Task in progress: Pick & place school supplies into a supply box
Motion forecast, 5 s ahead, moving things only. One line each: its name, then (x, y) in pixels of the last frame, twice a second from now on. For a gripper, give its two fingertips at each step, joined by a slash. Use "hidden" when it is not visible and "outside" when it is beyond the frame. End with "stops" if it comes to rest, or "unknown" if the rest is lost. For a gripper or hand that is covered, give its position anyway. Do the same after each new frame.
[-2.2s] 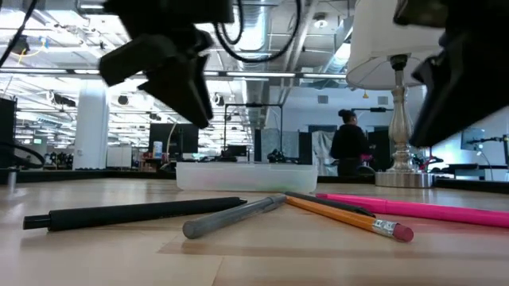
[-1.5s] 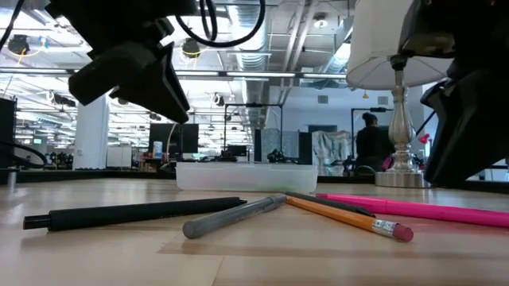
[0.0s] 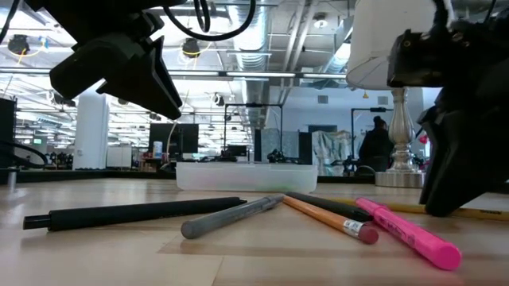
yellow pencil: (422, 209) (425, 207) (461, 202) (452, 203) (452, 203) (452, 203) (444, 196) (412, 176) (333, 147) (268, 127) (259, 148)
robot's left gripper: (180, 106)/(178, 116) (178, 106)/(176, 116) (177, 104)/(175, 114) (176, 105)/(175, 115) (175, 105)/(174, 115) (175, 105)/(174, 115) (175, 105)/(174, 115) (169, 108)/(166, 118) (160, 98)/(159, 108) (133, 90)/(130, 100) (129, 86)/(127, 96)
robot's right gripper: (431, 221)/(425, 215) (445, 223)/(444, 222) (490, 205)/(488, 204) (458, 202)/(454, 199) (459, 214)/(455, 211) (466, 217)/(462, 214) (465, 216)/(464, 215) (422, 173)/(422, 173) (311, 126)/(311, 126) (262, 122)/(262, 122) (257, 152)/(257, 152)

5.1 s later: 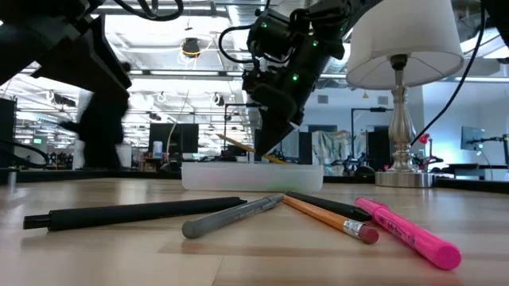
black click pen: (135, 213) (135, 213) (135, 213) (135, 213) (135, 213) (135, 213) (130, 212) (116, 210) (102, 208) (94, 206) (89, 203)
robot's left gripper: (129, 86)/(127, 96) (130, 85)/(128, 95) (141, 79)/(140, 89) (162, 77)/(163, 85) (190, 106)/(189, 112) (201, 134)/(198, 137) (214, 133)/(213, 128) (206, 203)/(206, 206) (152, 218)/(146, 224) (123, 224)/(114, 229) (110, 202)/(97, 209)
robot's right gripper: (259, 154)/(259, 154) (256, 153)/(258, 153) (258, 110)/(258, 111) (287, 67)/(285, 68) (348, 78)/(344, 75) (398, 56)/(391, 56) (407, 58)/(399, 59) stops

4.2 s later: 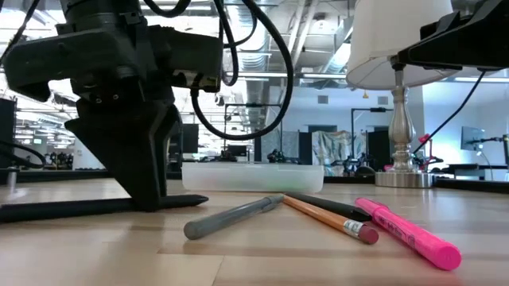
black click pen: (97, 207) (92, 204) (87, 202) (92, 200) (99, 199) (127, 195) (202, 153) (250, 135) (253, 140) hidden hidden
robot's left gripper: (137, 221)/(129, 227) (120, 209)/(110, 214) (107, 201)/(92, 209) (103, 203)/(98, 206) (111, 201)/(107, 203) (133, 196)/(132, 198) (206, 154)/(205, 155) (249, 136)/(249, 137) (258, 140)/(259, 140) (246, 144)/(246, 145) (242, 143)/(243, 145)
robot's right gripper: (408, 56)/(399, 58) (408, 56)/(399, 58) (408, 57)/(399, 59) (408, 57)/(399, 59) (408, 57)/(399, 59) (408, 59)/(399, 61) (410, 69)/(401, 70) stops

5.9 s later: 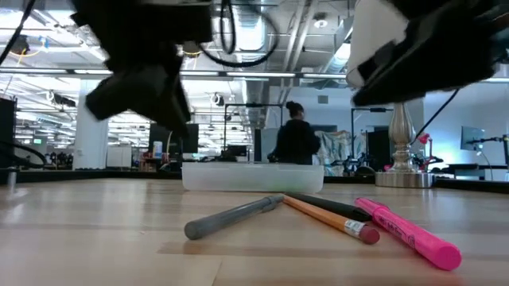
pink highlighter: (408, 233) (408, 233) (408, 233) (408, 233) (408, 233) (408, 233) (426, 225) (435, 217) (435, 214) (433, 212) (431, 208)
robot's left gripper: (190, 120)/(188, 132) (165, 98)/(166, 112) (158, 91)/(158, 105) stops
robot's right gripper: (361, 101)/(351, 105) (320, 115)/(323, 122) (341, 159)/(348, 164) (384, 160)/(392, 167) (386, 158)/(394, 168) (395, 180)/(414, 195) (388, 217)/(412, 225) (440, 233)/(451, 230) (415, 227)/(418, 224) (402, 225)/(401, 220) (399, 217)/(399, 214)

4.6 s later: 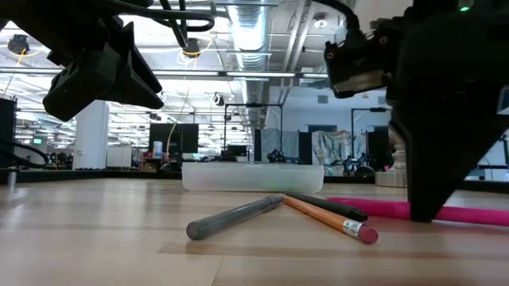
pink highlighter: (433, 212) (431, 207) (429, 203) (405, 181) (339, 137) (302, 146) (265, 155) hidden hidden hidden hidden
robot's left gripper: (159, 90)/(159, 104) (159, 90)/(160, 104) (161, 88)/(161, 102) (162, 87)/(162, 101) (162, 88)/(163, 102) (159, 90)/(159, 105) (156, 94)/(156, 108) (159, 96)/(159, 110) (191, 104)/(194, 115) (250, 138)/(250, 141) (256, 155)/(263, 149)
robot's right gripper: (399, 223)/(398, 219) (404, 216)/(404, 214) (412, 209)/(411, 207) (401, 185)/(401, 184) (336, 139)/(336, 139) (265, 143)/(265, 142) (264, 149)/(265, 148) (265, 136)/(268, 133) (319, 67)/(315, 68) (385, 47)/(375, 51) (394, 44)/(383, 46)

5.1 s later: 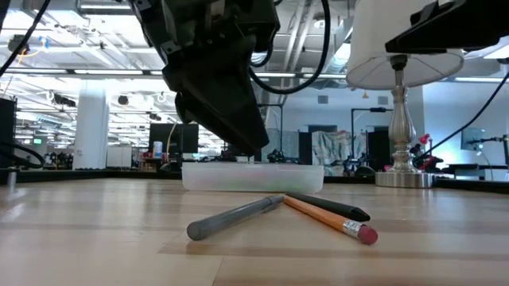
gray capped pen: (235, 216) (235, 216) (235, 216) (241, 217) (235, 214) (206, 208) (199, 204) (200, 201) (204, 199) stops
robot's left gripper: (256, 153)/(263, 147) (251, 141)/(256, 134) (245, 175)/(257, 170) (252, 203)/(266, 203) (233, 221)/(243, 232) (206, 205)/(202, 223) (207, 215)/(207, 226) (206, 217)/(204, 222) (190, 215)/(188, 218) (190, 214)/(188, 217) (204, 213)/(200, 220)
robot's right gripper: (397, 44)/(386, 47) (403, 48)/(391, 52) (414, 43)/(400, 47) (417, 44)/(403, 48) (413, 61)/(399, 63) (404, 63)/(392, 66) (405, 67)/(393, 69) (397, 85)/(386, 85) stops

